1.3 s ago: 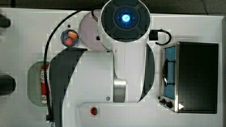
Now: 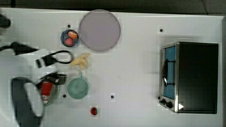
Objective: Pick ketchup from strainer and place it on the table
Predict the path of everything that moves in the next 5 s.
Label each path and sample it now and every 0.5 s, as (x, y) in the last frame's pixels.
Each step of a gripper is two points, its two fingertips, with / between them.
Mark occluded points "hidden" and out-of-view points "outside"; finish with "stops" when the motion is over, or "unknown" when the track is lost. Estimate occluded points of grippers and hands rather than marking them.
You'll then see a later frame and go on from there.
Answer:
red ketchup bottle: (47, 83) (47, 83) (47, 83) (48, 83) (48, 83) (49, 83) (47, 82) (42, 81) (49, 73) (68, 63) hidden
gripper: (61, 76)/(39, 69) (30, 90)/(8, 89) (41, 89)/(22, 90) (49, 83)/(33, 83) (53, 82)/(37, 82) (53, 83)/(42, 83) (53, 84)/(43, 84) (42, 86)/(30, 84) (49, 79)/(36, 78) (83, 63)/(70, 61) (126, 58)/(113, 56)

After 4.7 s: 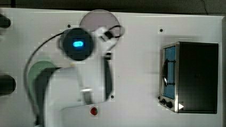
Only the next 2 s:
gripper: (101, 57)/(88, 56) (136, 62)/(124, 59) (131, 76)/(120, 73) (125, 78)/(110, 75) (128, 76)/(112, 71)

